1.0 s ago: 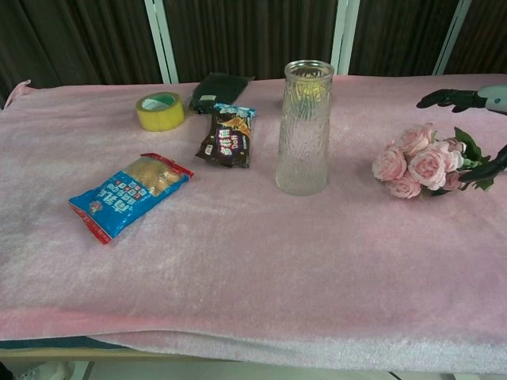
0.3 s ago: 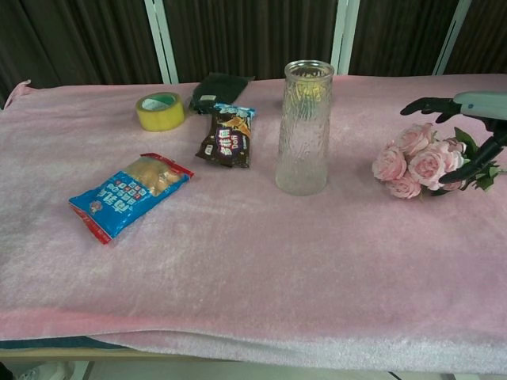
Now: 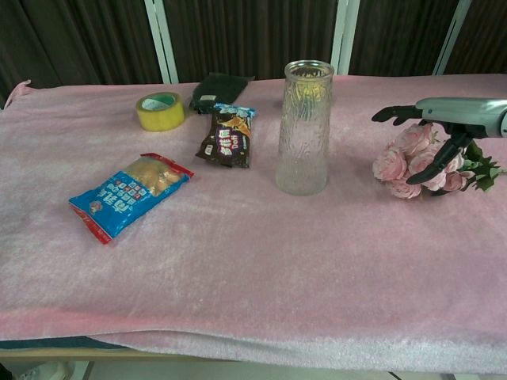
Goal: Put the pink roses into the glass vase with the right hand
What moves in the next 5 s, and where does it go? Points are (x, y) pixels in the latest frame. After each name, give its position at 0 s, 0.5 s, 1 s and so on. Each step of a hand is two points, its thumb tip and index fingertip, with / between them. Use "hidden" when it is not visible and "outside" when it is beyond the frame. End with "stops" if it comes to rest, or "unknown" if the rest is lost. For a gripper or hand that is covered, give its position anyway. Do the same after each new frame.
pink rose bouquet: (435, 162) (452, 181) (472, 187) hidden hidden hidden hidden (280, 9) (306, 24) (331, 30) (324, 32)
right robot hand: (406, 182)/(372, 120) (413, 203)/(375, 158) (417, 186)/(425, 153) outside outside outside outside outside outside outside outside

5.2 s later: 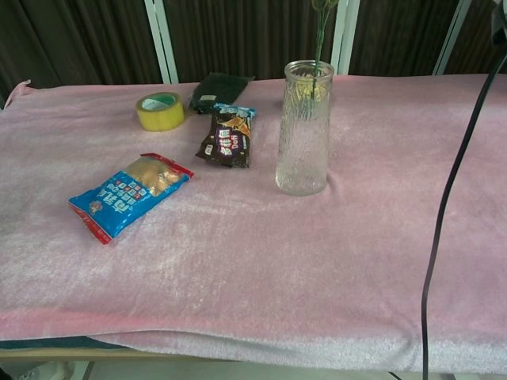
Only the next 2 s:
pink rose bouquet: (321, 33) (321, 30) (318, 44) (321, 44) (323, 44)

